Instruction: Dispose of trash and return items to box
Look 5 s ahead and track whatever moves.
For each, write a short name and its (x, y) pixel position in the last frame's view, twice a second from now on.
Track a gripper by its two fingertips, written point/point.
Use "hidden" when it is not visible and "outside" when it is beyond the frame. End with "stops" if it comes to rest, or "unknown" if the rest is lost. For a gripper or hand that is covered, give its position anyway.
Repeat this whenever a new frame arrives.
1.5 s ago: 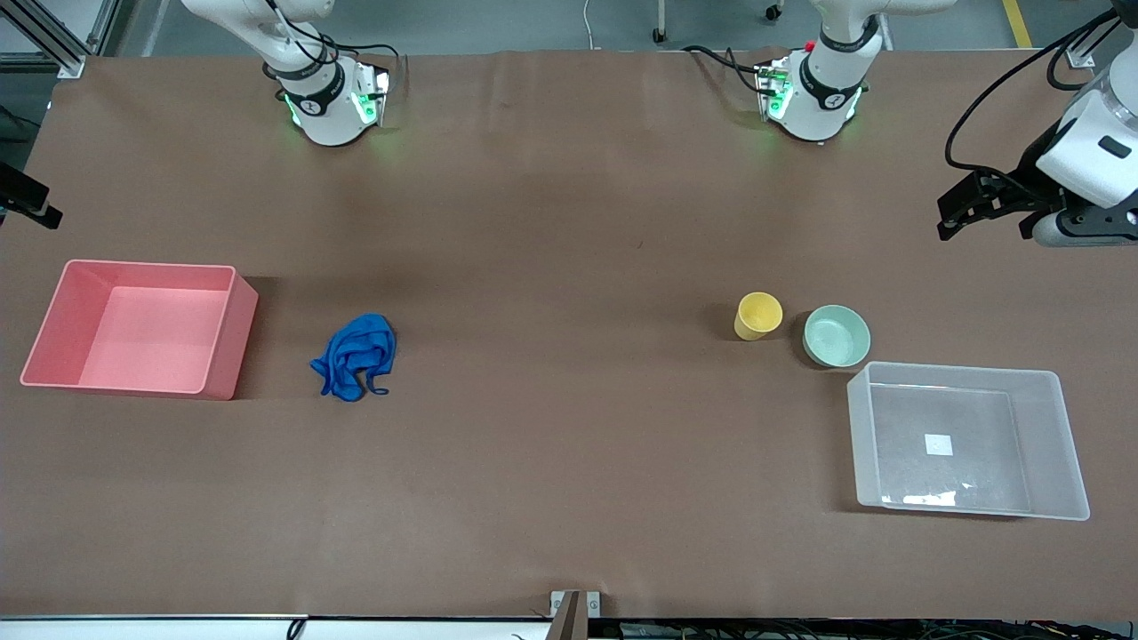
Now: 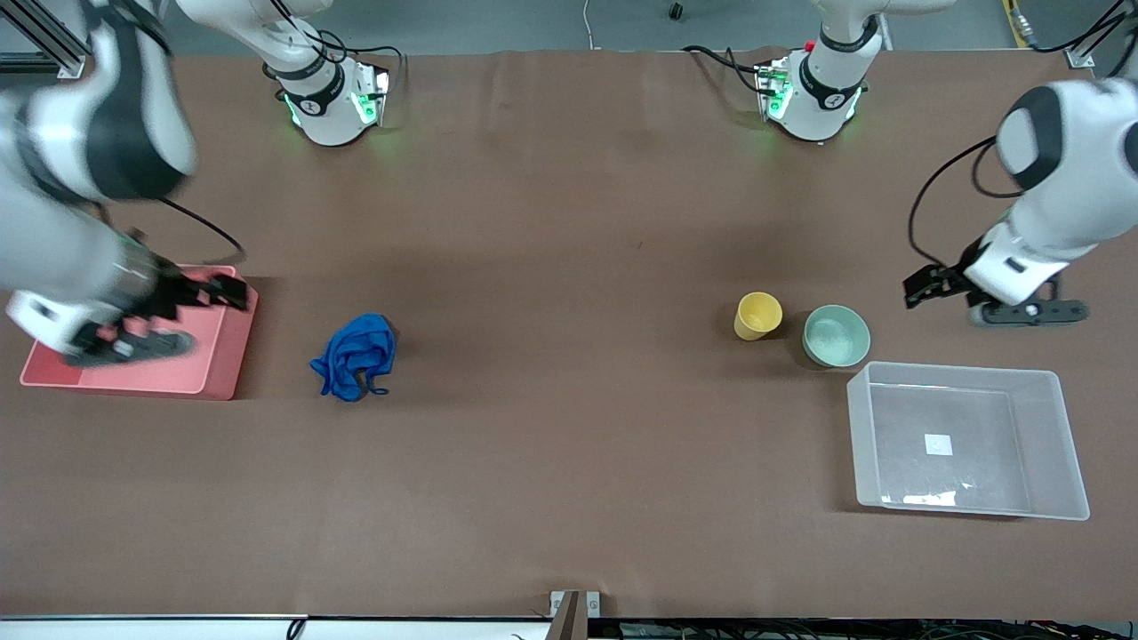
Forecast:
blue cloth: (356, 356) (356, 356) (356, 356) (356, 356) (353, 355) (279, 335) (149, 316) (145, 323) (177, 333) stops
pale green bowl: (836, 336) (836, 336) (836, 336) (836, 328) (850, 316) (925, 354) (941, 430) (925, 434) stops
robot's left gripper: (911, 304)/(967, 302) (863, 325)/(912, 323) (843, 335)/(882, 331) (848, 337)/(857, 336) (869, 314)/(871, 314) (973, 357)/(976, 357) (962, 444)/(964, 444) (948, 439)/(951, 439) (970, 447)/(1009, 449) (956, 371)/(1012, 376) (834, 311)/(885, 323)
robot's right gripper: (179, 313)/(243, 304) (295, 356)/(346, 343) (317, 365)/(364, 353) (318, 370)/(364, 360) (337, 367)/(351, 364) (261, 340)/(269, 339) (92, 318)/(99, 316) (120, 331)/(127, 329) (149, 342)/(168, 335) (67, 306)/(127, 310) outside/(52, 241)

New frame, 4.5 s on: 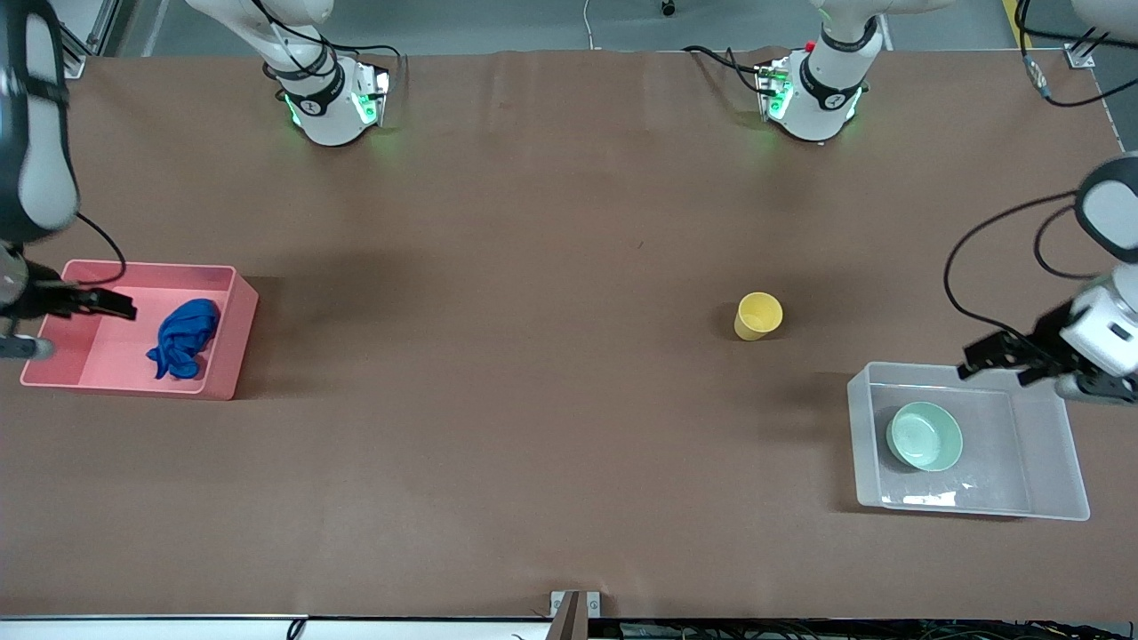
yellow cup: (757, 315) (757, 315) (757, 315) (757, 314) (764, 313) (831, 334) (923, 397) (933, 421) stops
robot's left gripper: (960, 375)/(1015, 380) (840, 312)/(891, 324) (778, 307)/(822, 320) (754, 314)/(783, 324) (769, 321)/(771, 322) (844, 345)/(846, 345) (948, 418)/(950, 418) (941, 426)/(944, 426) (952, 439)/(985, 441) (950, 367)/(1016, 371) (945, 285)/(1020, 292)
robot's right gripper: (71, 310)/(130, 313) outside/(56, 244) outside/(45, 230) outside/(47, 230) outside/(58, 233) outside/(45, 216) stops

